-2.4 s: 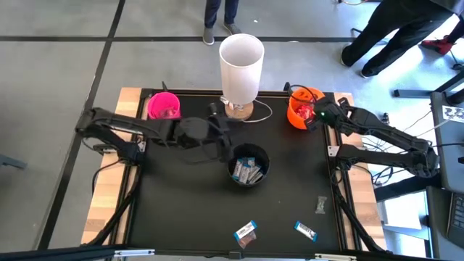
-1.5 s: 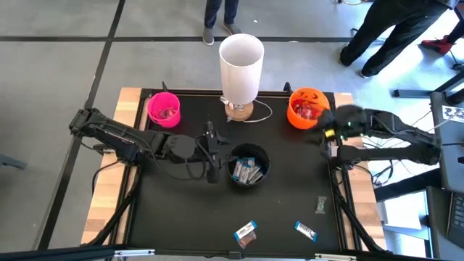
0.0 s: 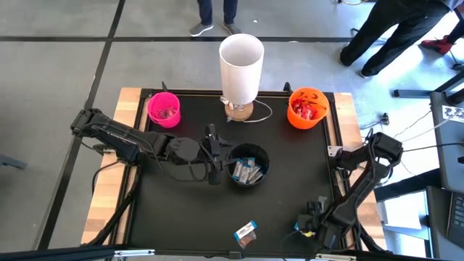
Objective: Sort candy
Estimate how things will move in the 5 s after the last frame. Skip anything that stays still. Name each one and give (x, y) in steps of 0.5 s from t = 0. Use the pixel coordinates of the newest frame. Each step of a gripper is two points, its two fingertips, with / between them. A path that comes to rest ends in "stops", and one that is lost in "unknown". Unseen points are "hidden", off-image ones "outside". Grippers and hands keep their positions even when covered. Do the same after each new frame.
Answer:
blue and white candy bar: (306, 231) (304, 224) (299, 215) (294, 197) (281, 179) (256, 166) (244, 162) stops
left gripper: (234, 144)/(239, 159) (234, 144)/(239, 160) (234, 144)/(239, 160) (234, 144)/(239, 160) (233, 144)/(238, 159) (227, 140)/(230, 155) (219, 135)/(220, 152) (218, 135)/(220, 151) (218, 136)/(220, 152) (220, 145)/(222, 161) (230, 167)/(230, 182)
right gripper: (302, 224)/(303, 236) (304, 221)/(304, 228) (299, 212)/(299, 219) (294, 194)/(294, 201) (282, 177)/(282, 183) (257, 163)/(258, 170) (246, 160)/(247, 168) (255, 160)/(257, 172) (262, 170)/(264, 185) (260, 209)/(265, 221) (254, 220)/(261, 232)

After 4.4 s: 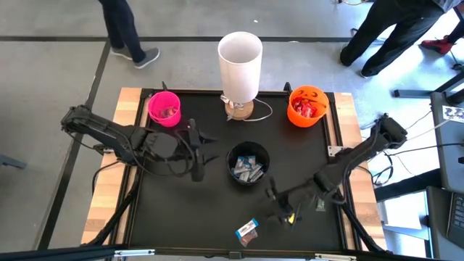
blue and white candy bar: (246, 228) (246, 228) (246, 228) (246, 228) (245, 227) (246, 223) (246, 190) (247, 176) (247, 168) stops
left gripper: (218, 141)/(220, 156) (231, 165)/(231, 179) (226, 175)/(230, 191) (225, 178)/(229, 194) stops
right gripper: (261, 206)/(266, 218) (255, 220)/(262, 231) (249, 223)/(256, 235) (246, 224)/(252, 232) (246, 224)/(250, 229) (246, 220)/(249, 225) (249, 186)/(251, 192) (247, 172)/(252, 180) (249, 159)/(255, 170) (261, 167)/(266, 181) (280, 202)/(286, 217)

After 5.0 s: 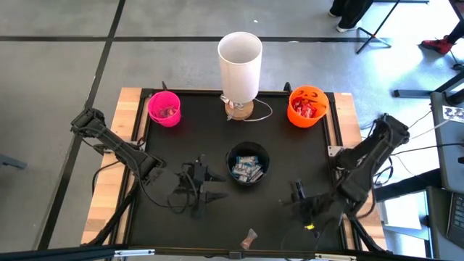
grey-green wrapped candy: hidden hidden hidden hidden hidden (318, 202) (301, 204) (278, 204) (257, 208) (250, 209) (247, 209)
left gripper: (227, 181)/(229, 195) (227, 181)/(229, 195) (227, 179)/(229, 194) (227, 178)/(228, 193) (227, 178)/(228, 192) (231, 180)/(232, 194) (241, 184)/(241, 200) (251, 188)/(250, 204) (251, 194)/(249, 209) (246, 204)/(244, 211) (241, 207)/(241, 210)
right gripper: (280, 202)/(286, 217) (299, 199)/(302, 211) (308, 198)/(312, 210) (320, 199)/(321, 210) (321, 201)/(323, 208) (317, 204)/(318, 207) (304, 206)/(305, 209) (284, 205)/(284, 208) (264, 206)/(265, 209) (257, 206)/(258, 210) (255, 202)/(259, 213)

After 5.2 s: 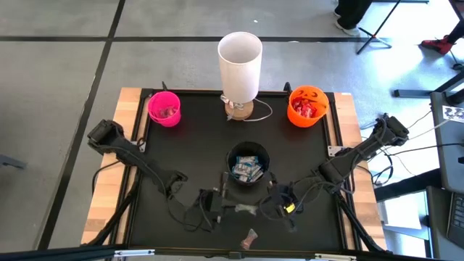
grey-green wrapped candy: (246, 209) (211, 163) (178, 124) (159, 112) (152, 109) hidden hidden (165, 112) stops
left gripper: (240, 206)/(240, 209) (205, 162)/(206, 165) (174, 124)/(175, 127) (155, 112)/(156, 115) (153, 109)/(155, 113) (163, 109)/(165, 114) (175, 112)/(178, 122) (208, 163)/(204, 173) (235, 202)/(226, 215) (245, 203)/(236, 218) (245, 200)/(238, 214)
right gripper: (255, 200)/(260, 215) (259, 193)/(263, 208) (261, 185)/(266, 201) (258, 178)/(263, 195) (253, 173)/(256, 188) (251, 173)/(254, 188) (257, 180)/(262, 196) (272, 195)/(279, 212) (268, 217)/(275, 232) (254, 228)/(260, 242) (246, 230)/(252, 243)

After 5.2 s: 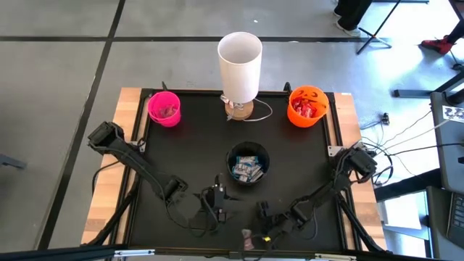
reddish-brown wrapped candy: (247, 239) (247, 239) (246, 238) (249, 238) (250, 227) (245, 191) (247, 172) (247, 170) (245, 167) (243, 165) hidden
left gripper: (244, 200)/(239, 214) (244, 200)/(239, 214) (244, 201)/(239, 214) (244, 201)/(239, 214) (238, 194)/(235, 208) (230, 179)/(233, 192) (236, 171)/(240, 183) (242, 167)/(245, 180) (242, 166)/(244, 175) (242, 166)/(243, 170) (232, 151)/(234, 154)
right gripper: (245, 231)/(251, 244) (245, 233)/(250, 243) (245, 234)/(249, 240) (248, 235)/(251, 239) (251, 224)/(253, 228) (247, 190)/(248, 194) (250, 173)/(249, 177) (250, 172)/(249, 177) (251, 170)/(248, 179) (251, 168)/(248, 180) (261, 171)/(257, 183)

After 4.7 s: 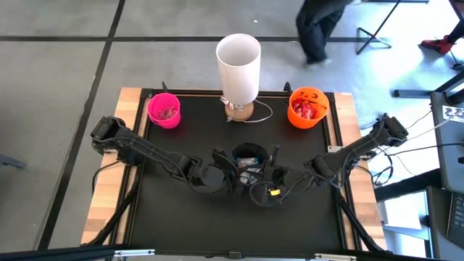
reddish-brown wrapped candy: (242, 164) hidden hidden (164, 113) (166, 113) hidden (167, 113) stops
left gripper: (241, 165)/(243, 168) (226, 141)/(228, 144) (176, 109)/(178, 111) (162, 111)/(169, 115) (166, 109)/(175, 114) (182, 121)/(180, 128) (174, 135)/(172, 138) (179, 142)/(178, 145) (183, 146)/(182, 148) stops
right gripper: (252, 167)/(247, 181) (267, 173)/(264, 184) (282, 170)/(280, 181) (281, 169)/(280, 181) (289, 160)/(285, 171) (299, 144)/(297, 152) (304, 144)/(304, 147) (303, 152)/(304, 155) (301, 156)/(302, 158) (298, 153)/(299, 155) (297, 151)/(297, 153)

